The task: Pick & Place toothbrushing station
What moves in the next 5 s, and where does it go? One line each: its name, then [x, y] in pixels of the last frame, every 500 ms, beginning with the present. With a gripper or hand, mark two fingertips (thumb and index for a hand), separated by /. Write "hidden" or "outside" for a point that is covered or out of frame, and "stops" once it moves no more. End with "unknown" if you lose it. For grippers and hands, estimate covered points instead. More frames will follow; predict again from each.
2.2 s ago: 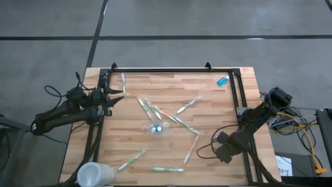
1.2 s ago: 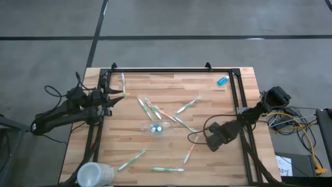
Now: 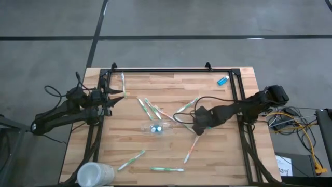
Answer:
small blue mouthwash bottle: [206, 125] hidden hidden hidden hidden [195, 119] stops
robot's right gripper: [201, 123]/[203, 121] [213, 126]/[215, 124] [206, 129]/[208, 127] [193, 127]/[195, 126] [187, 120]/[189, 119] [190, 111]/[195, 110] [188, 107]/[195, 107] [189, 107]/[195, 107] [188, 110]/[194, 109] stops

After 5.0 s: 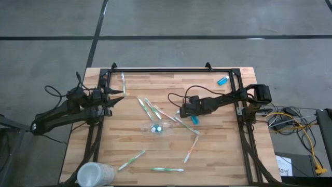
small blue mouthwash bottle: [195, 118] [199, 115] [200, 114] [202, 114] [203, 114] [203, 114] hidden hidden hidden hidden hidden
robot's right gripper: [188, 111]/[192, 110] [188, 111]/[191, 111] [185, 112]/[190, 110] [194, 120]/[196, 114] [191, 118]/[191, 112] [200, 120]/[199, 113] [197, 118]/[195, 112] [195, 120]/[194, 114] stops

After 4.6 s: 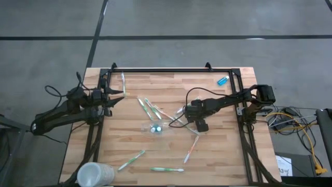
small blue mouthwash bottle: hidden hidden hidden hidden hidden hidden [158, 114] [158, 117] [157, 120] stops
robot's right gripper: [196, 121]/[194, 116] [195, 120]/[195, 117] [195, 119]/[195, 116] [192, 116]/[192, 113] [181, 107]/[182, 104] [162, 105]/[163, 102] [153, 114]/[153, 111] [154, 118]/[154, 114] [153, 119]/[154, 116] stops

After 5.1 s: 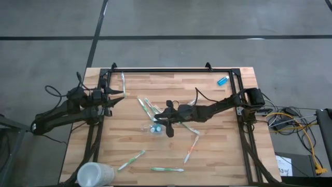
small blue mouthwash bottle: [157, 122] [157, 122] [158, 122] [158, 122] [159, 121] [163, 121] [167, 122] [172, 124] [173, 124] [168, 121] [167, 121]
clear plastic organizer: [157, 128] [157, 128] [157, 128] [157, 128] [157, 128] [157, 128] [159, 128] [162, 128] stops
small blue mouthwash bottle: [159, 129] [159, 129] [159, 129] [159, 129] [159, 129] [159, 129] [161, 129] [163, 129] stops
robot's right gripper: [154, 121]/[154, 118] [153, 122]/[153, 119] [153, 122]/[153, 119] [154, 122]/[154, 119] [154, 120]/[154, 116] [159, 120]/[159, 117] [162, 123]/[163, 120] [168, 123]/[169, 120] [170, 123]/[171, 120] [164, 118]/[165, 115] [164, 118]/[164, 115]

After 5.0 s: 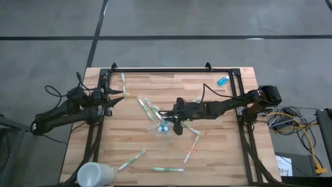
robot's right gripper: [164, 118]/[164, 115] [162, 121]/[162, 118] [163, 122]/[163, 119] [165, 123]/[166, 121] [165, 123]/[166, 121] [164, 122]/[165, 118] [174, 108]/[177, 104] [196, 95]/[200, 92] [209, 77]/[214, 78] [215, 73]/[219, 76] [220, 73]/[224, 76]

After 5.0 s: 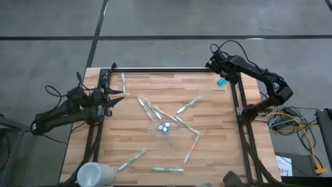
human hand: outside [228, 181]/[231, 185] [228, 180]/[231, 184] [226, 178]/[230, 182] [226, 178]/[230, 182] [226, 178]/[230, 182] [225, 177]/[228, 181] [224, 176]/[227, 180] [222, 176]/[225, 181] [219, 176]/[222, 180] [217, 176]/[220, 180]
robot's right gripper: [220, 73]/[224, 76] [222, 75]/[226, 78] [223, 78]/[226, 81] [221, 78]/[225, 81] [221, 79]/[224, 82] [220, 79]/[224, 82] [220, 79]/[223, 82] [219, 78]/[223, 82] [217, 79]/[221, 83] [214, 78]/[218, 83] [211, 76]/[216, 81]

